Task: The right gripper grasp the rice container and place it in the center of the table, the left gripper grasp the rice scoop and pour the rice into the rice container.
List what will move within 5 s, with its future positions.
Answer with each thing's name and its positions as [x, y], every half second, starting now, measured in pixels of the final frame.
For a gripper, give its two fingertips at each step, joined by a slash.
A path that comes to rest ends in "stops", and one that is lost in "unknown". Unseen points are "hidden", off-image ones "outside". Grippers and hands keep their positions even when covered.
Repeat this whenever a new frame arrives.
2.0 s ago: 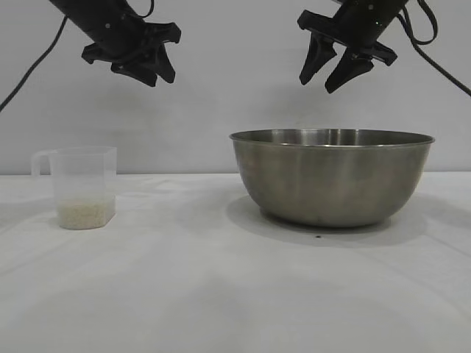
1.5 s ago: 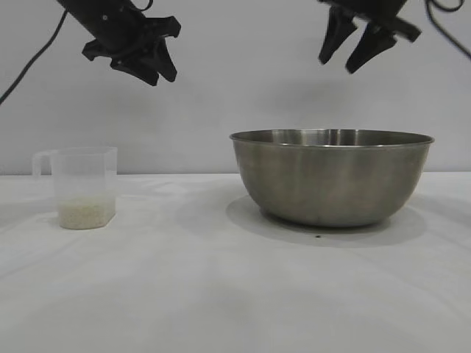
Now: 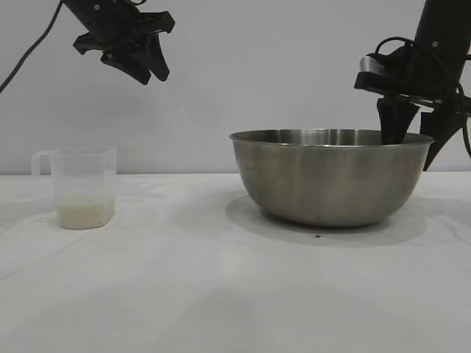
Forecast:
stainless steel bowl: [332, 175] [295, 177] [278, 178] [271, 179] stops
robot's left gripper: [156, 83]/[166, 81] [156, 83]/[166, 81] [156, 83]/[166, 81] [156, 83]/[166, 81] [156, 83]/[166, 81] [156, 83]/[166, 81] [156, 83]/[166, 81] [155, 80]/[166, 78] [77, 32]/[91, 33] outside/[3, 58] outside/[16, 34]
robot's right gripper: [394, 172]/[397, 173] [341, 171]/[345, 172] [332, 112]/[359, 118] [369, 90]/[398, 92] outside outside stops

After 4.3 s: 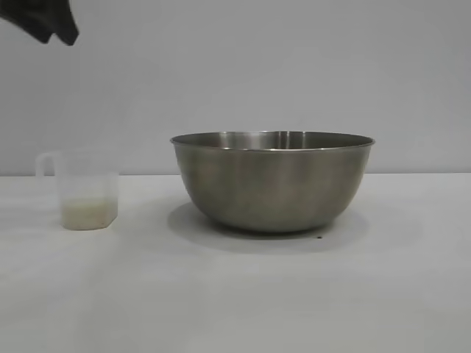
clear plastic measuring cup: [83, 187] [83, 187] [83, 187] [83, 187] [83, 187] [83, 187] [83, 187] [83, 187] [124, 155] [165, 73] [219, 74]
robot's left gripper: [18, 57]/[34, 60] outside outside/[2, 95] outside/[7, 173] outside outside/[13, 188] [13, 198]/[30, 198] [46, 179]/[62, 179] [114, 113]/[114, 113] [174, 20]/[174, 20] [241, 51]/[241, 51]

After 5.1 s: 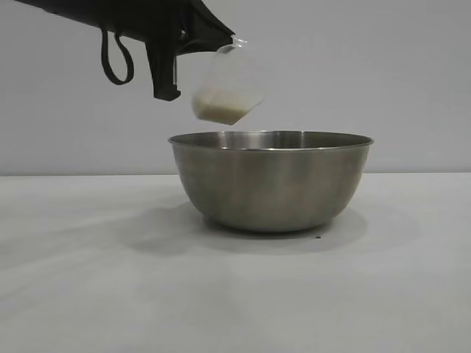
clear plastic measuring cup: [234, 84] [244, 90] [254, 92] [253, 74] [200, 72] [147, 107] [94, 141] [73, 163] [73, 175] [74, 187] [74, 190]
robot's left gripper: [249, 56]/[249, 56] [278, 57]/[278, 57] [280, 56]/[280, 56] [218, 23]/[218, 23] [150, 45]/[150, 45] [71, 116]/[71, 116] [33, 135]/[33, 135] [28, 171]/[28, 171] outside/[6, 207] outside/[8, 141] outside

